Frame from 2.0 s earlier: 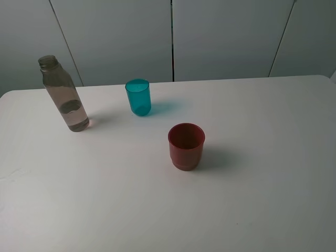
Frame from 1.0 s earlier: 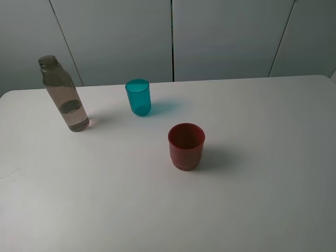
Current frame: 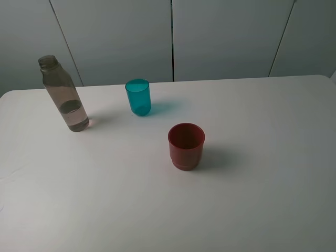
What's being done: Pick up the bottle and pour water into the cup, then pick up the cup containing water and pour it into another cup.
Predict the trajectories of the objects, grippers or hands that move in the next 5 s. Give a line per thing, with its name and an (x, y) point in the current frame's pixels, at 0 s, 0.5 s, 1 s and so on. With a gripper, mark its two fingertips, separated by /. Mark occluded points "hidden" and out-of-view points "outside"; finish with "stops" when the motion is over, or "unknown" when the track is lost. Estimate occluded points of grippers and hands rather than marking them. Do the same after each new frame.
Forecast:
black robot gripper: outside outside (25, 75)/(0, 68) (43, 88)/(7, 83) (61, 97)/(25, 92) (74, 102)/(39, 98) (81, 103)/(45, 99) (86, 103)/(51, 98) (89, 102)/(56, 97) (91, 100)/(58, 95) (92, 94)/(59, 89)

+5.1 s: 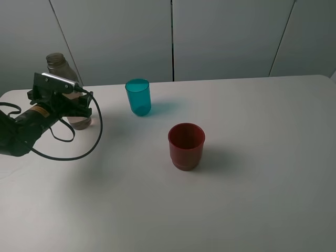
smoky transparent bottle: (69, 92) (72, 92) (72, 92) (65, 73) (77, 70) (89, 68) (90, 75) (90, 81) (90, 78) (92, 76) (91, 73)
black robot gripper: (92, 93)/(59, 88) (91, 92)/(61, 87) (91, 92)/(61, 87) (85, 76)/(54, 69) (96, 76)/(67, 62) (106, 76)/(80, 57) (106, 85)/(84, 62) (103, 92)/(87, 67) (101, 91)/(88, 64) (102, 89)/(91, 62) (100, 87)/(92, 59)

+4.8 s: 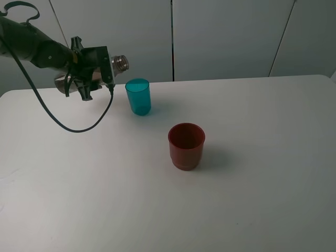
smoky transparent bottle: (91, 74) (91, 73) (92, 72) (91, 71) (90, 70) (90, 70) (90, 69) (90, 69) (90, 69) (89, 66) (90, 64)
black robot gripper: (101, 87)/(91, 59) (100, 86)/(94, 58) (99, 86)/(96, 58) (97, 85)/(96, 57) (96, 85)/(97, 57) (95, 84)/(97, 56) (95, 84)/(98, 56) (94, 84)/(98, 56) (94, 83)/(98, 55) (94, 81)/(97, 53) (94, 79)/(98, 51)

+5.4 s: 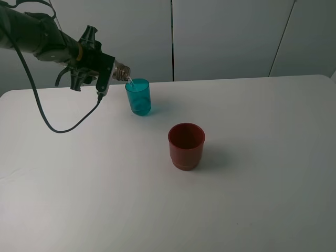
smoky transparent bottle: (91, 63) (91, 62) (91, 62) (94, 60) (96, 58) (97, 56) (100, 52) (102, 50) (103, 49) (101, 48) (93, 34)
black robot gripper: (95, 78)/(100, 50) (94, 78)/(100, 50) (94, 78)/(101, 50) (95, 76)/(104, 48) (97, 74)/(106, 46) (96, 71)/(109, 45) (97, 67)/(112, 43) (98, 65)/(115, 42) (100, 64)/(116, 40) (107, 63)/(107, 34) (108, 41)/(88, 19)

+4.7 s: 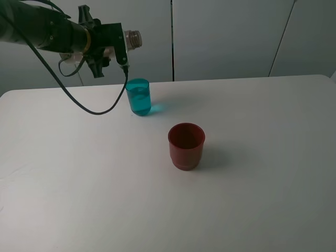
smoky transparent bottle: (100, 48) (87, 23) (75, 26) (62, 43) (48, 59) (39, 75) (45, 88) (48, 93) stops
black robot gripper: (110, 60)/(101, 31) (107, 27)/(78, 9) (97, 27)/(60, 18) (83, 43)/(48, 36) (70, 58)/(35, 54) (60, 73)/(26, 71) (64, 85)/(32, 83) (67, 90)/(34, 88) (70, 89)/(30, 88) (64, 83)/(21, 82) (66, 70)/(22, 68)

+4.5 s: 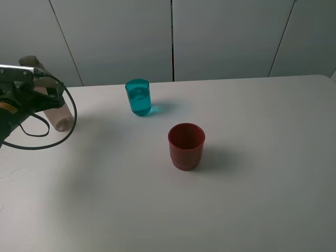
black robot gripper: (64, 84)/(21, 82) (66, 71)/(22, 68) (68, 58)/(24, 54) (70, 45)/(25, 40) (105, 76)/(70, 68) (124, 89)/(96, 80) (139, 95)/(114, 84) (147, 101)/(124, 90) (150, 100)/(127, 91) (154, 97)/(130, 89) (157, 96)/(133, 88)

